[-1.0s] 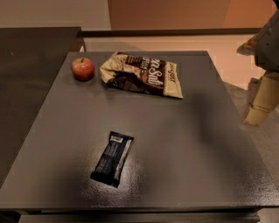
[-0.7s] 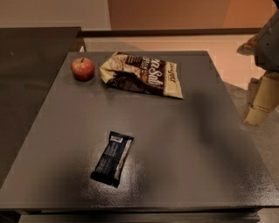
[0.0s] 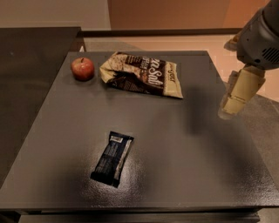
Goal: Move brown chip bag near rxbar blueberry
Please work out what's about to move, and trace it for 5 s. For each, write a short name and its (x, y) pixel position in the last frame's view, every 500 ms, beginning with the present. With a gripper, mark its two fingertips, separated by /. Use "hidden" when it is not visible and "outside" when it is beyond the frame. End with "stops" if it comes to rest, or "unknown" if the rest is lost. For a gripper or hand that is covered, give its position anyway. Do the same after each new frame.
brown chip bag: (141, 75) (141, 75) (141, 75) (141, 75) (141, 75) (141, 76) (138, 76) (139, 77) (147, 81) (146, 94) (139, 109)
robot gripper with tan fingers: (224, 116)/(226, 46) (197, 102)/(208, 46) (176, 95)/(190, 52) (166, 97)/(181, 56) (157, 100)/(172, 60) (150, 101)/(165, 64) (153, 96)/(163, 73) (159, 89)/(164, 79) (171, 85)/(174, 78) (172, 93)/(175, 85) (168, 103)/(171, 94)

